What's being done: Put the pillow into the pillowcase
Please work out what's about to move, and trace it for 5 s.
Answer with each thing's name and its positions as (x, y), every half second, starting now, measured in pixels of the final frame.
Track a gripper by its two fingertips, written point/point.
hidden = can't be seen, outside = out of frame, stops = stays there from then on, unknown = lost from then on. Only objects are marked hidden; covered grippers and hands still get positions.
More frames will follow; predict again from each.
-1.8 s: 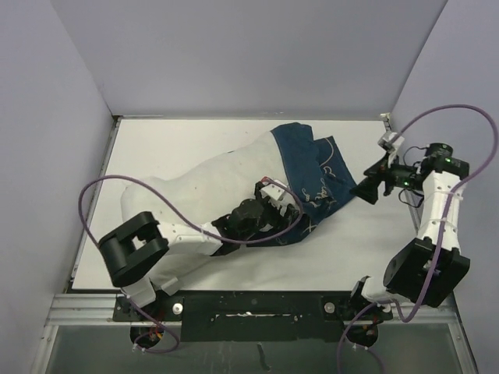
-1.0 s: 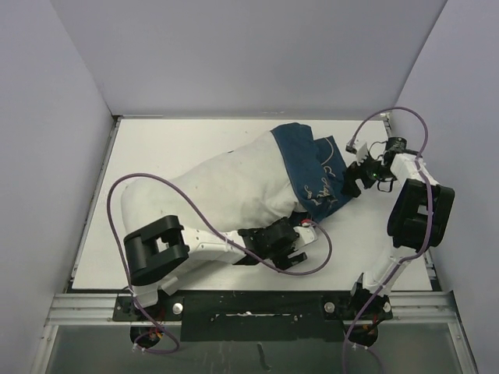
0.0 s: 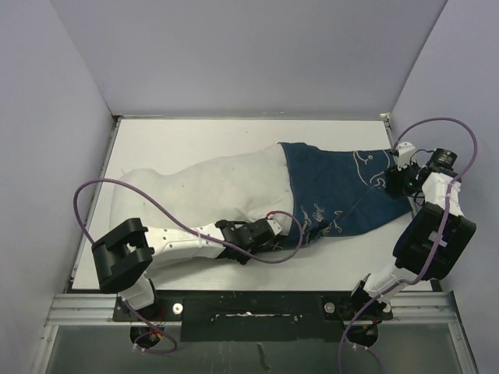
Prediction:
white pillow: (217, 204) (216, 205) (214, 206) (217, 206) (227, 208) (230, 211) (232, 214) (232, 214) (233, 207) (234, 198) (230, 204)
dark blue pillowcase: (342, 191) (338, 194) (334, 198) (333, 198) (330, 201) (330, 199) (334, 192) (335, 192) (321, 168) (301, 137) (300, 149)
robot's left gripper: (240, 248)/(244, 254) (245, 229)/(259, 245) (214, 157)/(235, 160) (226, 165)/(238, 170) (251, 180)/(252, 181) (260, 180)/(261, 181) (258, 182)/(258, 183) (249, 128)/(264, 142) (267, 178)/(268, 179) (267, 129)/(267, 130) (244, 145)/(248, 144)
robot's right gripper: (386, 191)/(399, 184) (312, 180)/(323, 158) (281, 160)/(297, 149) (290, 152)/(291, 151) (280, 151)/(281, 150) (277, 157)/(277, 156) (294, 138)/(295, 138) (289, 148)/(290, 147) (283, 148)/(284, 147) (255, 129)/(255, 128) (261, 163)/(268, 148)

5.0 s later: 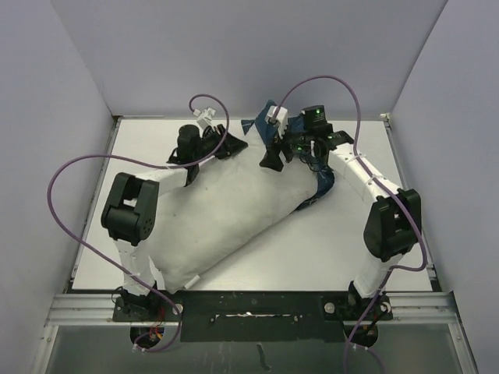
white pillow: (229, 204) (229, 203) (228, 205) (228, 205) (226, 203) (222, 201) (218, 200) (215, 199) (215, 201) (215, 200) (217, 195)
dark blue pillowcase: (300, 150) (298, 142) (297, 141) (296, 140) (297, 143) (298, 150) (298, 158) (299, 164) (298, 165) (301, 165) (305, 166)
robot's left gripper: (242, 145)/(246, 144) (230, 143)/(247, 154) (269, 190)/(280, 211) (266, 194)/(271, 200) (265, 194)/(266, 194) (267, 195)/(268, 195) (266, 195)/(267, 195) (262, 174)/(262, 175) (269, 184)/(270, 184) (261, 184)/(262, 185) (222, 156)/(235, 161)
robot's right gripper: (260, 163)/(268, 146) (308, 171)/(324, 155) (314, 175)/(322, 170) (313, 172)/(314, 171) (313, 178)/(315, 175) (310, 178)/(315, 173) (311, 177)/(312, 176) (272, 188)/(273, 187) (262, 176)/(262, 175) (283, 194)/(284, 194) (292, 182)/(295, 162)

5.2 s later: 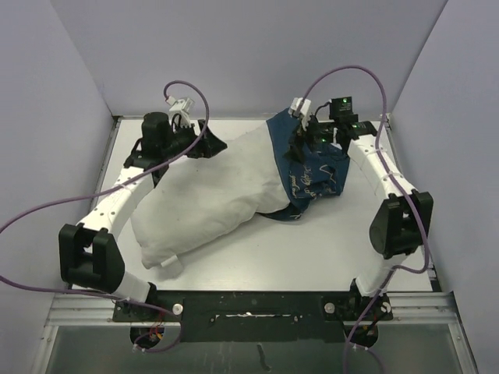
white pillow: (218, 193) (218, 194) (222, 196) (226, 202) (230, 205) (226, 206) (233, 209) (242, 212) (250, 212) stops
dark blue pillowcase: (307, 166) (306, 171) (311, 173) (301, 164) (316, 183) (322, 194) (323, 185) (323, 174) (325, 161) (330, 158) (329, 163)
robot's left gripper: (211, 144)/(226, 145) (205, 151)/(223, 150) (227, 161)/(228, 160) (237, 155)/(238, 155) (222, 159)/(229, 162) (196, 133)/(211, 134) (230, 159)/(240, 163) (258, 183)/(258, 183) (265, 157)/(266, 157) (239, 153)/(256, 159) (226, 146)/(243, 150)
robot's right gripper: (282, 156)/(291, 133) (263, 143)/(277, 132) (277, 139)/(278, 138) (235, 141)/(235, 140) (272, 168)/(273, 167) (274, 170)/(274, 169) (272, 169)/(273, 167) (268, 149)/(269, 148) (275, 146)/(275, 145) (306, 153)/(312, 145) (285, 145)/(297, 121)

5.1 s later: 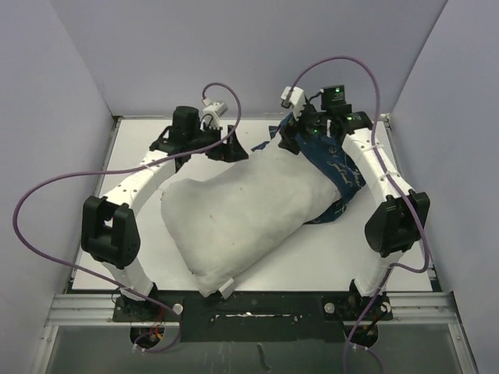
white pillow: (249, 210) (251, 208) (250, 208) (249, 207) (249, 205) (249, 206) (248, 206) (248, 206) (251, 203) (259, 179) (258, 166)
dark blue pillowcase: (328, 164) (331, 167) (324, 157) (324, 150) (325, 148) (322, 145) (322, 144) (320, 143) (322, 141) (348, 141) (350, 150)
robot's left gripper: (231, 152)/(247, 155) (247, 170)/(253, 172) (255, 174)/(255, 174) (245, 166)/(246, 166) (209, 144)/(226, 145) (276, 177)/(289, 200) (281, 184)/(296, 209) (285, 187)/(299, 211) (291, 185)/(306, 210) (295, 165)/(296, 166) (283, 140)/(284, 140)
robot's right gripper: (280, 145)/(292, 121) (287, 139)/(290, 135) (283, 140)/(283, 138) (275, 143)/(278, 138) (334, 151)/(348, 137) (335, 200)/(353, 204) (337, 195)/(342, 197) (332, 188)/(333, 189) (332, 182)/(333, 182) (338, 134)/(339, 134) (291, 136)/(292, 135)

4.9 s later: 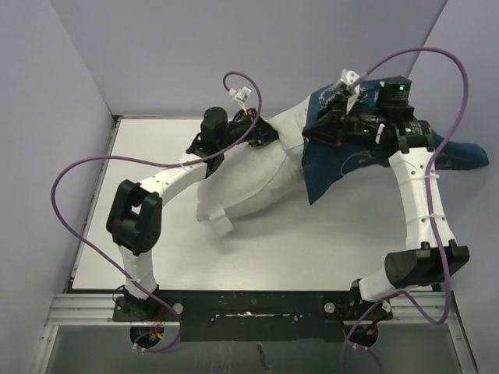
white pillow: (265, 162) (245, 175) (245, 176) (253, 164) (244, 162) (258, 174) (264, 181) (264, 180) (262, 179) (250, 185) (253, 206)
dark blue pillowcase: (366, 140) (319, 166) (316, 163) (334, 162) (331, 167) (357, 166) (361, 167) (359, 166) (351, 155) (325, 127) (342, 166)
robot's left gripper: (285, 134)/(286, 134) (278, 144)/(278, 143) (269, 141)/(269, 141) (286, 137)/(286, 136) (221, 113)/(233, 102) (204, 141)/(222, 144) (203, 150)/(222, 147) (247, 135)/(265, 139) (274, 141)/(274, 141) (254, 145)/(254, 146) (275, 187)/(275, 187)
robot's right gripper: (303, 131)/(304, 130) (275, 135)/(276, 134) (250, 160)/(250, 159) (278, 128)/(279, 126) (296, 118)/(310, 101) (328, 148)/(339, 129) (325, 135)/(340, 123) (334, 128)/(338, 124) (307, 121)/(308, 120) (293, 144)/(293, 143) (325, 186)/(327, 184)

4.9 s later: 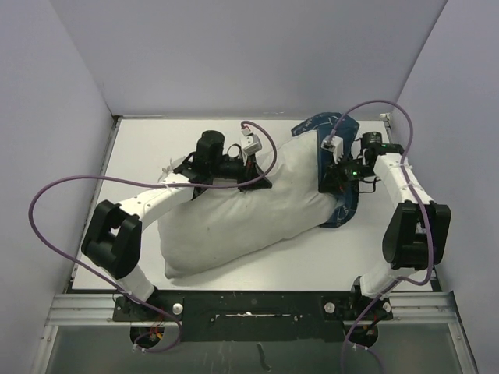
white pillow: (251, 205) (261, 210) (263, 212) (264, 213) (261, 201) (254, 180) (250, 202) (254, 201) (254, 199) (255, 198) (258, 208)
dark blue pillowcase: (338, 161) (357, 186) (361, 192) (365, 197) (348, 161) (315, 94) (316, 132) (343, 163) (346, 171) (346, 176) (342, 168)
robot's left gripper: (272, 184)/(272, 185) (284, 196)/(284, 197) (285, 200)/(285, 201) (285, 200)/(285, 201) (284, 196)/(284, 197) (268, 146)/(269, 147) (267, 167)/(271, 178) (279, 122)/(290, 139) (272, 164)/(273, 165) (288, 145)/(288, 146) (283, 152)/(284, 153)
robot's right gripper: (319, 190)/(320, 189) (333, 157)/(343, 143) (343, 152)/(349, 146) (352, 151)/(359, 145) (339, 141)/(340, 140) (292, 109)/(293, 108) (319, 155)/(319, 154) (322, 165)/(323, 164) (322, 168)/(322, 167) (294, 118)/(295, 117) (302, 153)/(302, 152)

